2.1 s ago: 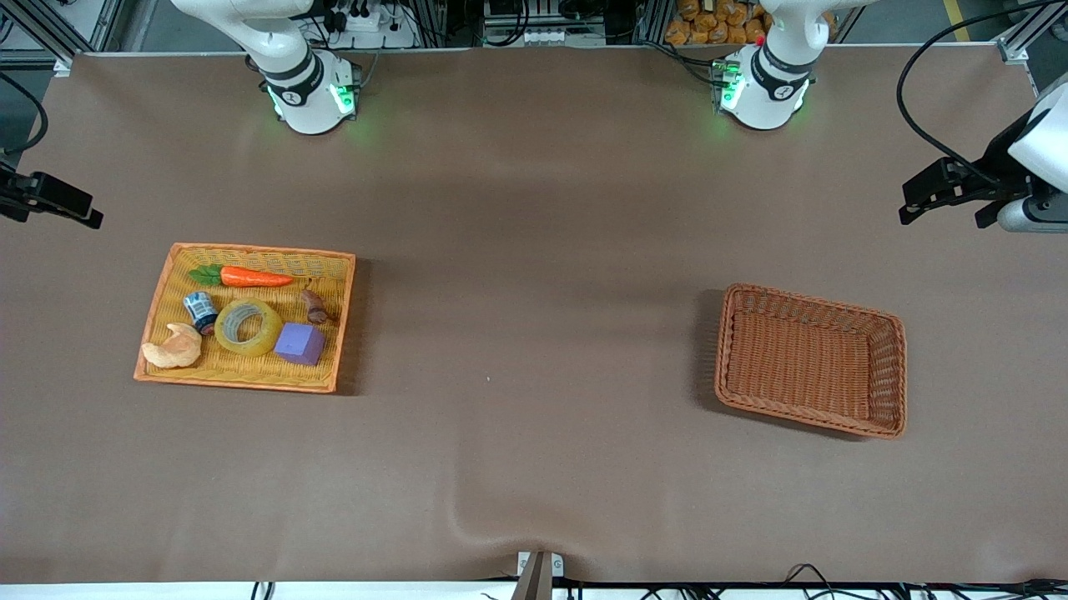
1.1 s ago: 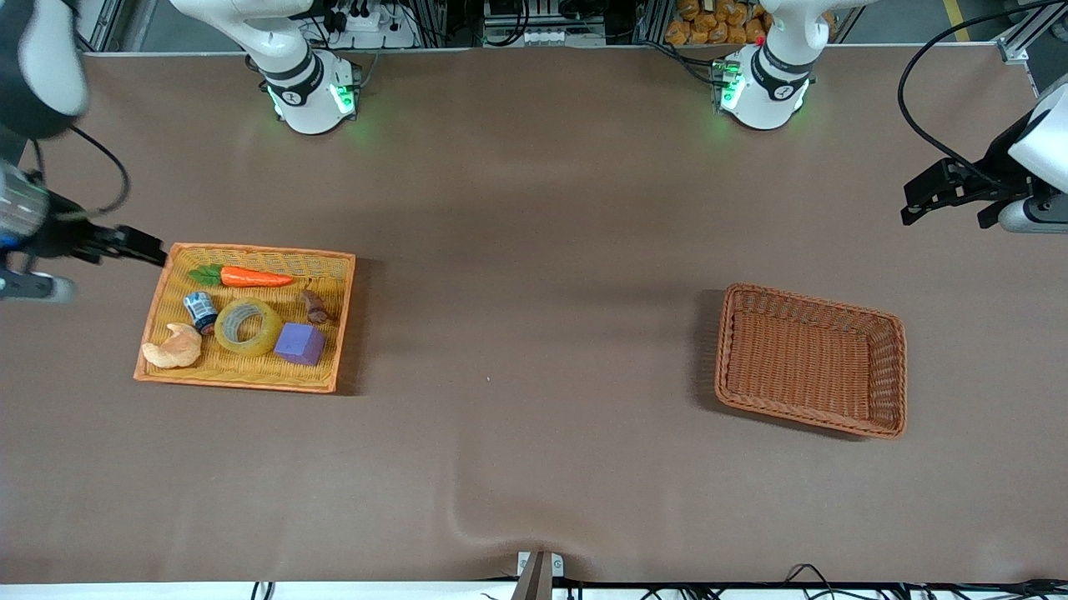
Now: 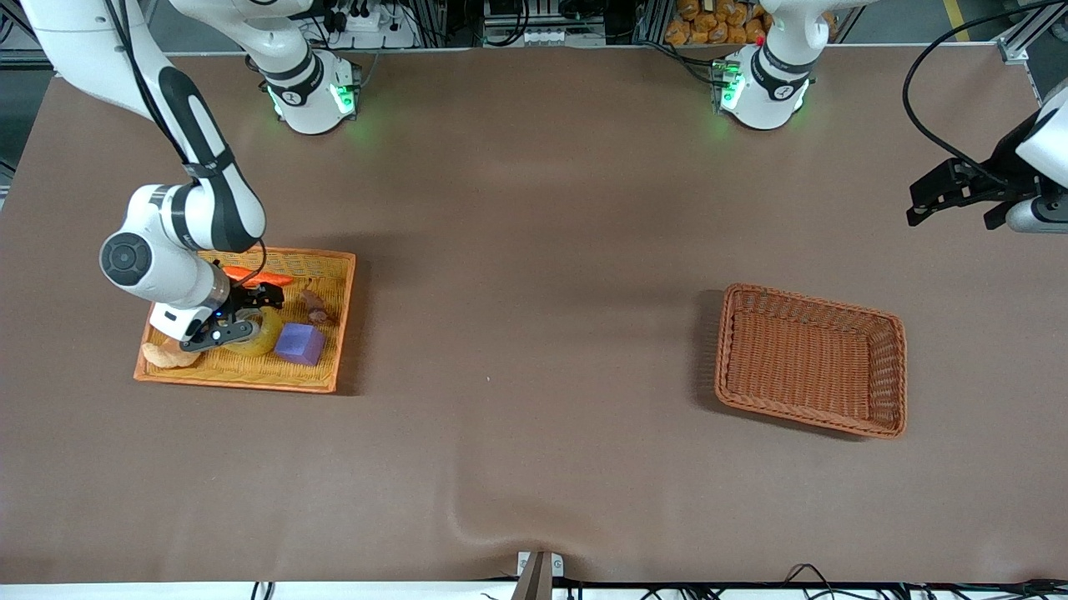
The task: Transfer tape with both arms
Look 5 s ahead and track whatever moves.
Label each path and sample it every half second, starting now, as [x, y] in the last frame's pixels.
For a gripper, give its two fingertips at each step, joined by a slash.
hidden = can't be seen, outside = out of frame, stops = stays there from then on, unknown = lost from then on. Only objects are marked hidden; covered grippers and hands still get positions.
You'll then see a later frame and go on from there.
yellow tape roll: [249, 327] [247, 327] [219, 325] [331, 314] [453, 301] [540, 299] [571, 301] stops
robot's left gripper: [912, 221]/[983, 223] [917, 222]/[991, 231] [917, 240]/[988, 247] [884, 276]/[947, 285] [890, 275]/[954, 284] [900, 281]/[965, 288] [879, 295]/[940, 300] [790, 354]/[850, 349] [783, 361]/[839, 348] [674, 311]/[728, 309] [630, 293]/[678, 295]
robot's right gripper: [233, 316]/[275, 304] [254, 320]/[274, 314] [236, 320]/[247, 317] [296, 306]/[308, 301] [456, 294]/[468, 290] [558, 299]/[569, 296] [594, 290]/[604, 287] [584, 301]/[621, 292] [496, 338]/[549, 333] [355, 337]/[413, 340] [165, 307]/[225, 305]

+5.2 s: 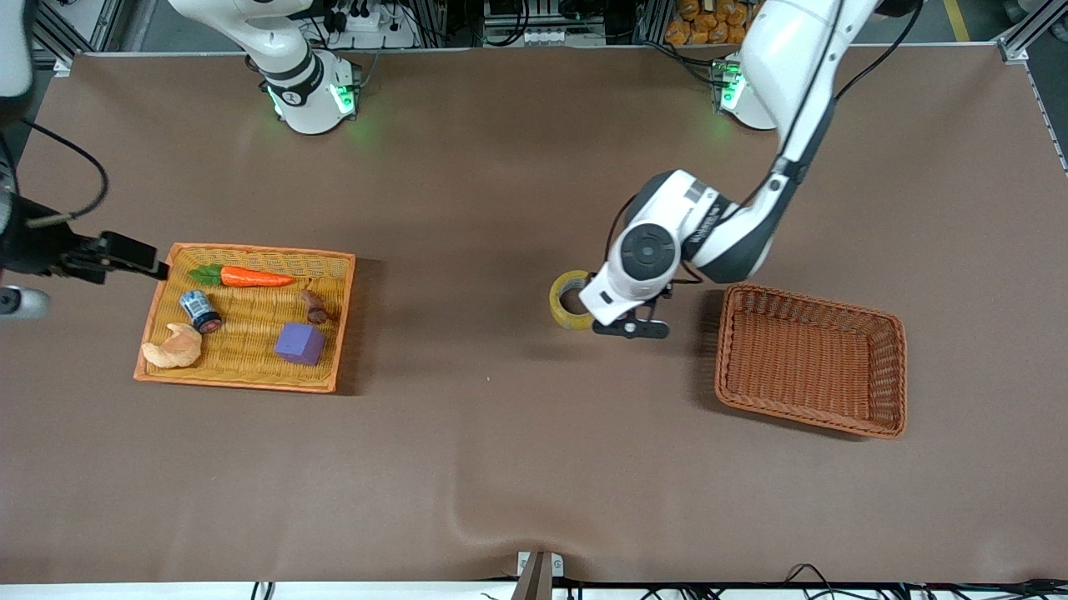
yellow tape roll: [577, 300] [577, 300] [577, 300] [576, 303] [576, 311] [624, 337] [755, 373] [808, 366] [811, 356] [811, 351] [813, 347]
robot's left gripper: [604, 290]/[650, 293] [578, 288]/[621, 291] [575, 297]/[618, 297] [585, 302]/[607, 301] [590, 307]/[600, 305] [640, 329]/[651, 324] [769, 359]/[778, 351] [819, 351]/[826, 342] [820, 337]/[827, 329] [823, 336]/[833, 323] [825, 352]/[852, 314]
robot's right gripper: [110, 280]/[169, 276] [50, 238]/[118, 231] stops

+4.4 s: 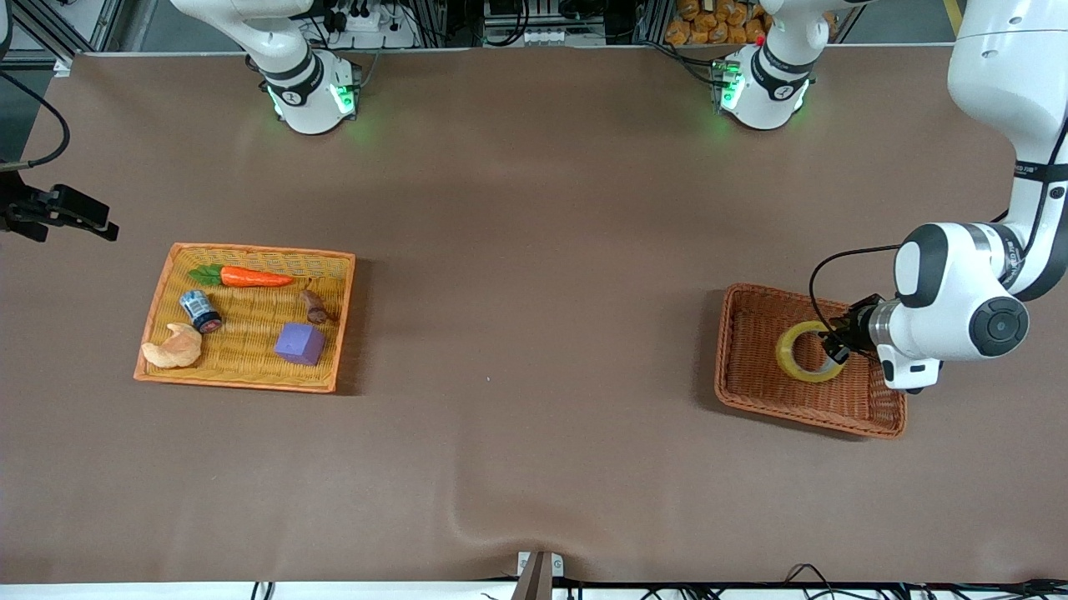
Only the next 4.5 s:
robot's left gripper: [824, 335]/[832, 324] [822, 350]/[848, 314] [856, 352]/[889, 314] [882, 320]/[927, 286] [892, 261]/[953, 239] [891, 214]/[964, 215] [906, 196]/[978, 201] [917, 192]/[989, 196] [908, 192]/[980, 197] [901, 196]/[972, 201]

